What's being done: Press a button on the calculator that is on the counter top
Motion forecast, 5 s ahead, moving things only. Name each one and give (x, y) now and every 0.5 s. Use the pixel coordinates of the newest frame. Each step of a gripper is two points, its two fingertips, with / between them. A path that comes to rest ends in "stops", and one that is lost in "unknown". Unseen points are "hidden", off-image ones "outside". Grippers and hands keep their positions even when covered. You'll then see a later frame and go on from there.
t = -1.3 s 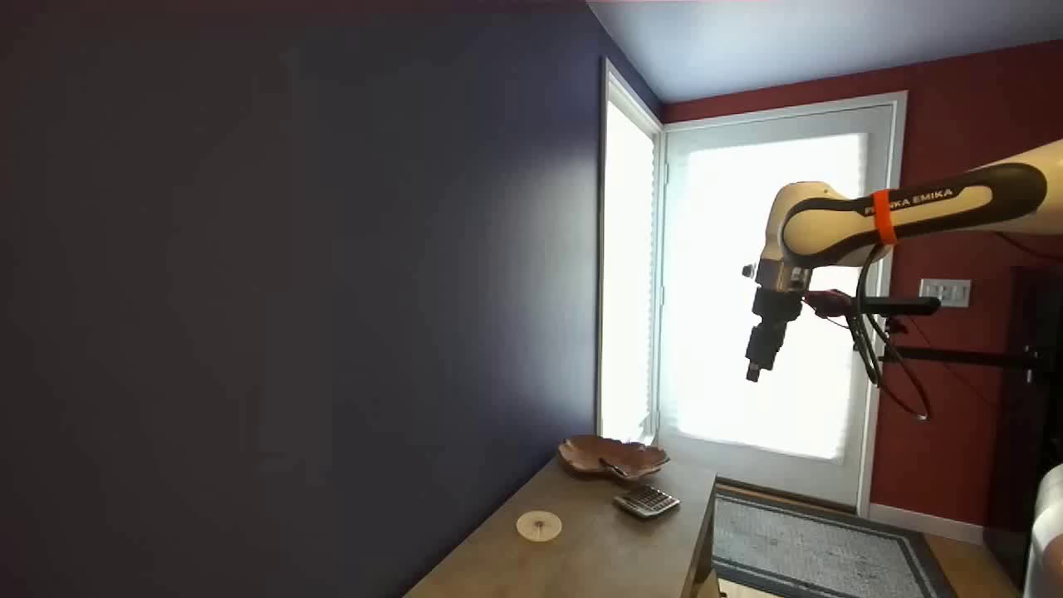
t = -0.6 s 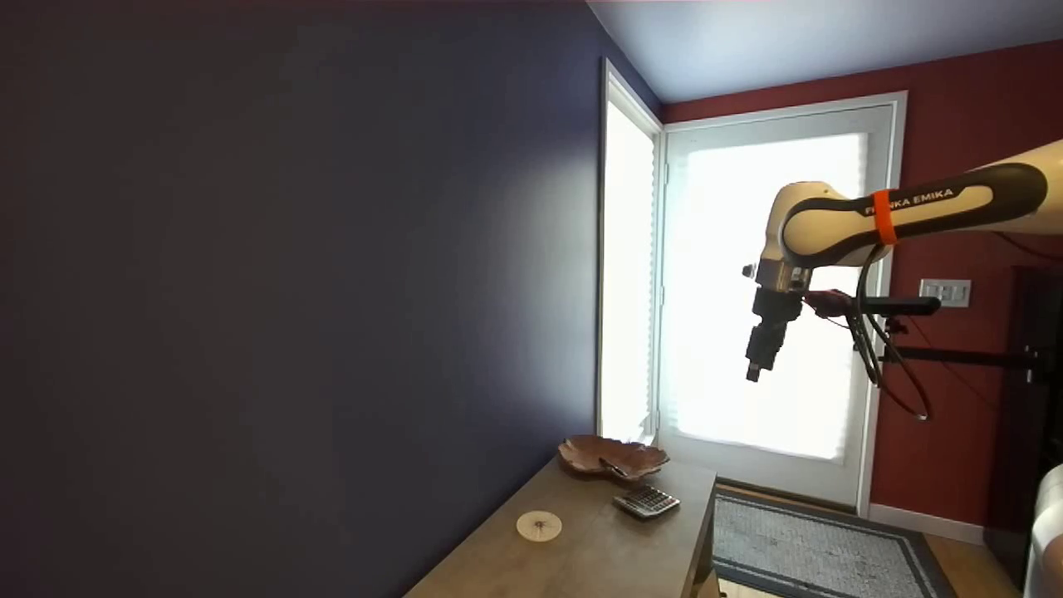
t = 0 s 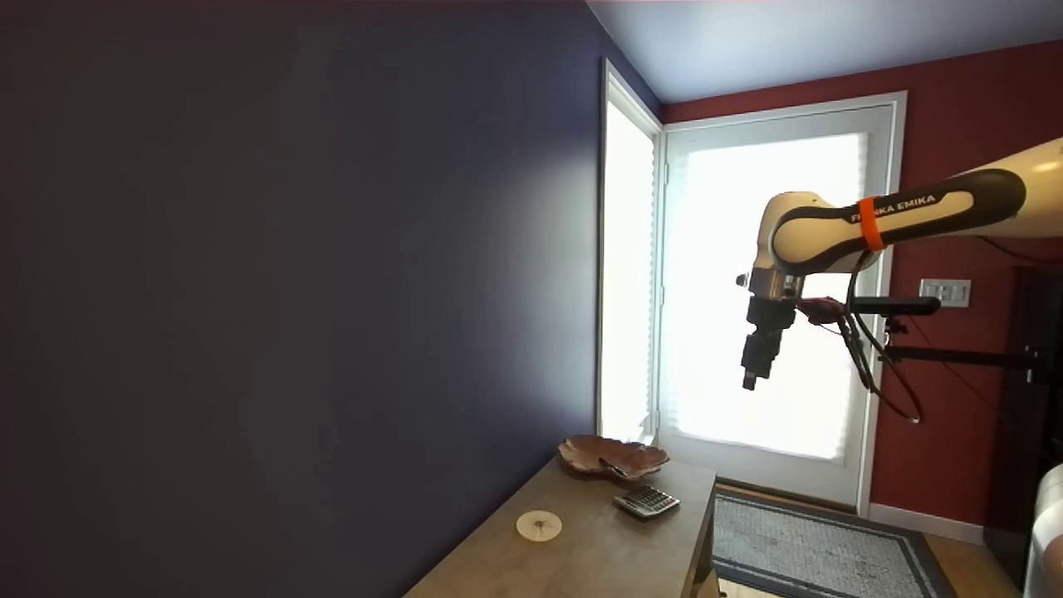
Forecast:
gripper: (763, 378)/(748, 389) (731, 417)/(714, 428) (711, 446)/(699, 451) (695, 461)/(694, 461) (691, 471)/(691, 471) (686, 482)/(686, 483) (673, 492)/(673, 492) (663, 500)/(663, 500) (661, 503)/(661, 503) (662, 499)/(662, 499) (671, 479)/(669, 480)

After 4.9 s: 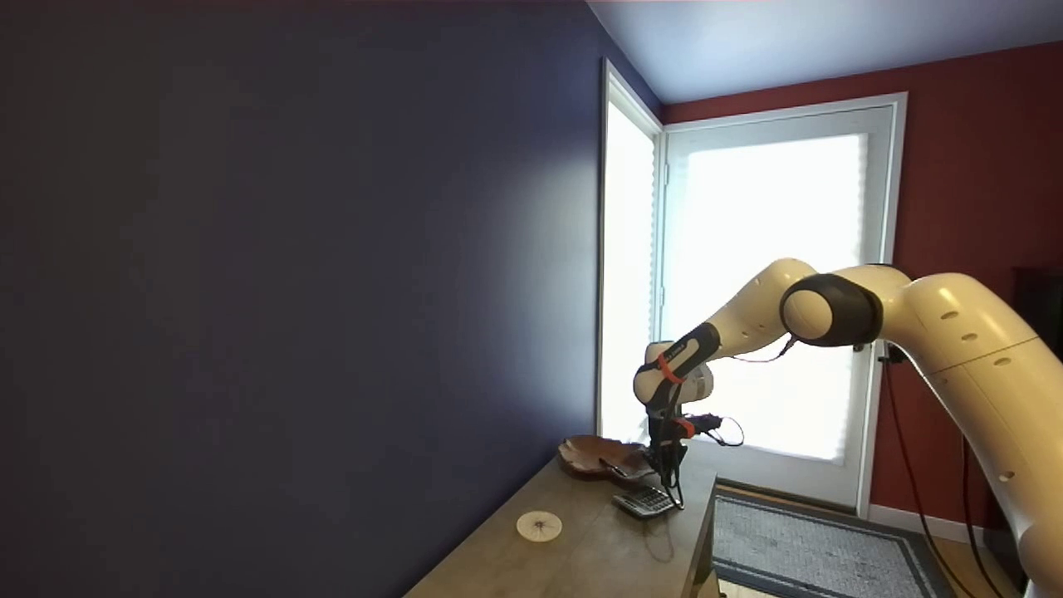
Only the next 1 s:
gripper: (667, 485)/(667, 485) (688, 464)/(675, 468) (718, 450)/(696, 459)

